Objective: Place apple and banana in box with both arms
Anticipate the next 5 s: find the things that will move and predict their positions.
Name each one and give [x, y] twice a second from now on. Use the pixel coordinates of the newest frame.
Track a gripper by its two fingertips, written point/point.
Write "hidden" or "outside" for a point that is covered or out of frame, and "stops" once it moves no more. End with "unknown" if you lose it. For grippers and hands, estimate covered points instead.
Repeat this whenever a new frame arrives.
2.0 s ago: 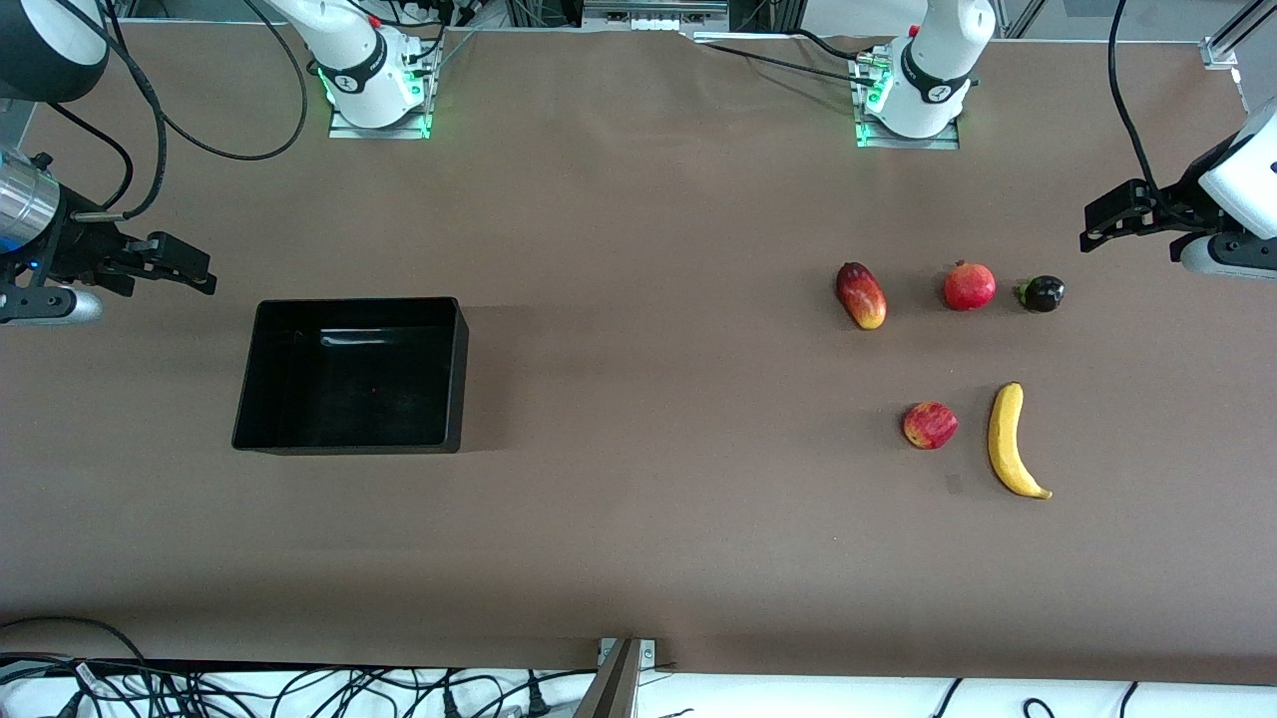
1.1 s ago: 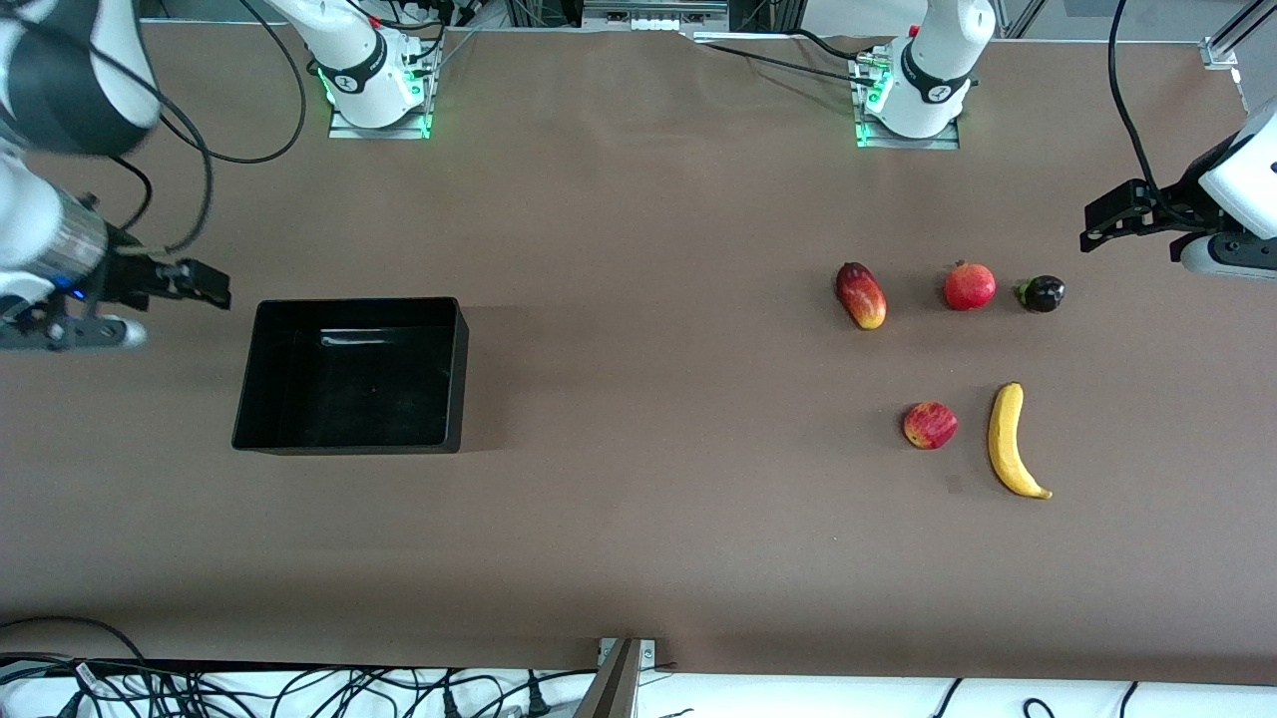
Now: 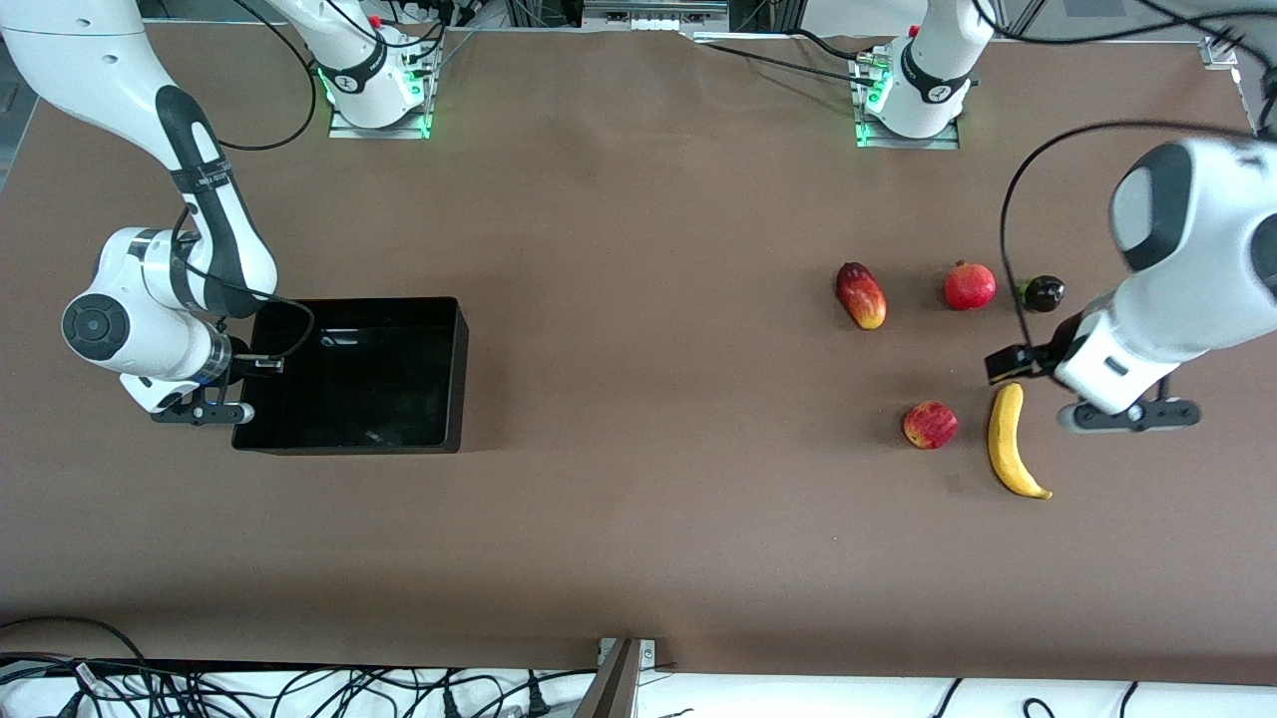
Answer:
black box: [351, 375] [359, 375] [447, 365] [590, 358] [676, 360] [705, 365] [718, 367] stops
red apple: [928, 425] [928, 425] [928, 425] [928, 425] [927, 416] [926, 399] [890, 364] [784, 329] hidden hidden hidden
robot's left gripper: [993, 378]/[1060, 374] [940, 424]/[998, 420] [921, 421]/[975, 417] [911, 428]/[963, 423] [906, 433]/[947, 427] [900, 413]/[942, 407] [858, 371]/[903, 356] [743, 334]/[785, 316] [680, 327]/[720, 312] [648, 330]/[688, 317] [641, 336]/[682, 322]
robot's right gripper: [245, 373]/[287, 374] [268, 369]/[270, 369] [343, 369]/[345, 368] [492, 357]/[494, 357] [604, 363]/[606, 363] [612, 365]/[621, 365] [579, 384]/[626, 382] [406, 378]/[470, 385] [254, 277]/[324, 287] [161, 225]/[235, 229] [139, 221]/[219, 226]

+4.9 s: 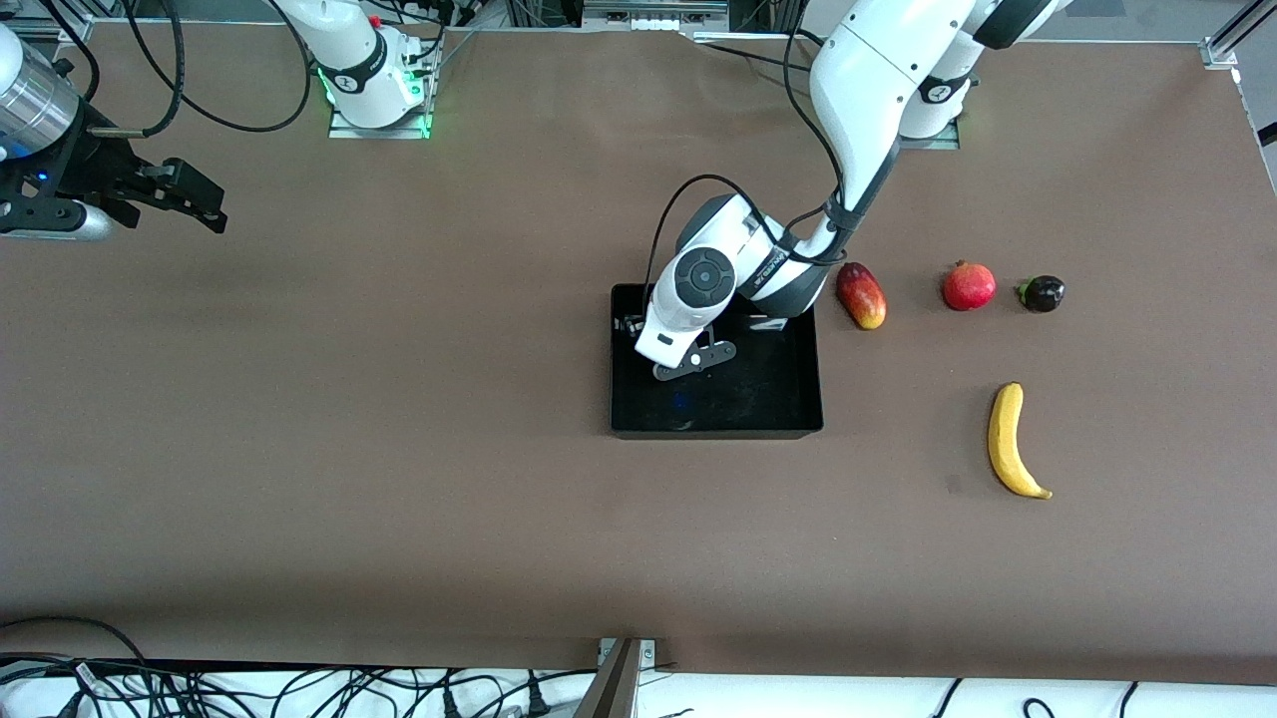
yellow banana: [1012, 443] [1012, 443] [1012, 443] [1012, 443] [1012, 443] [1012, 442] [986, 425] [890, 381] [838, 381] [785, 381] [742, 381]
robot's left gripper: [642, 336]/[680, 323] [646, 331]/[693, 313] [805, 366]/[863, 346] [1002, 428]/[1061, 427] [971, 446]/[1024, 449] [984, 443]/[1022, 444] [989, 432]/[1009, 432] [835, 380]/[856, 377] [747, 350]/[767, 350] [726, 372]/[745, 373] [722, 391]/[741, 390]

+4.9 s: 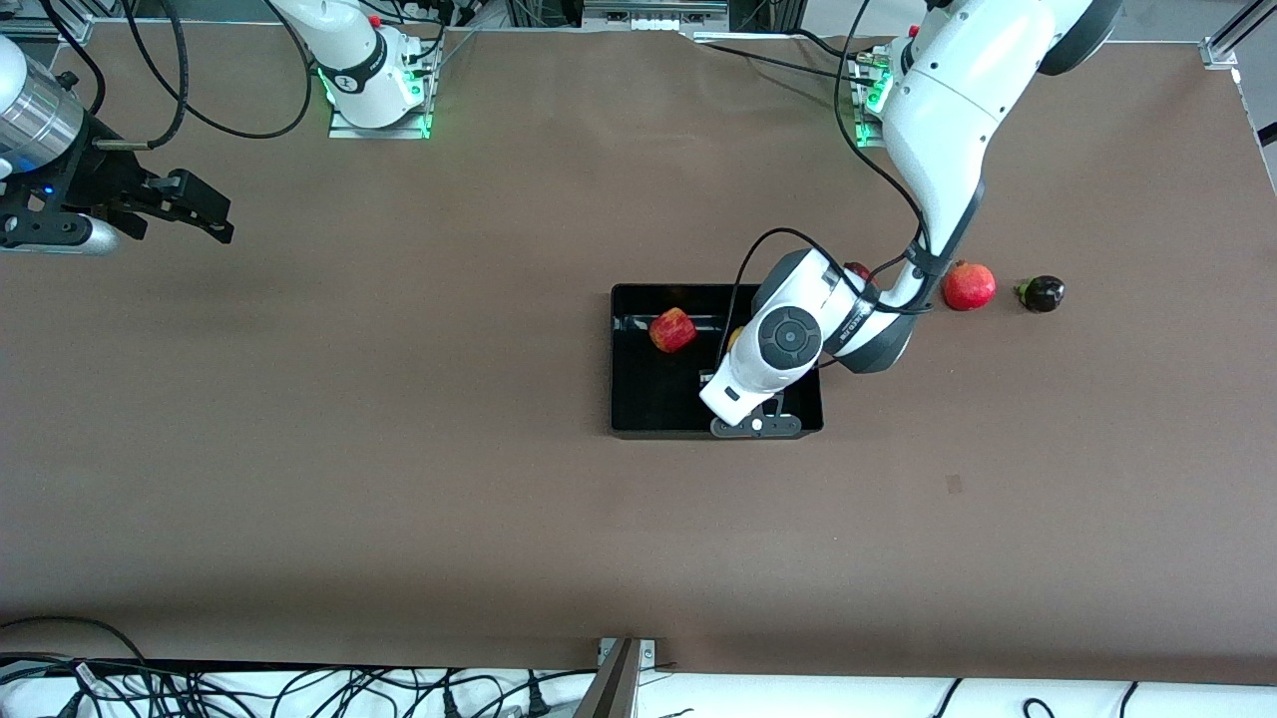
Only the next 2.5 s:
robot's left gripper: [722, 390]/[741, 389] [718, 390]/[751, 388] [830, 363]/[893, 345] [1063, 300]/[1140, 282] [1119, 240]/[1204, 228] [1121, 235]/[1207, 226]

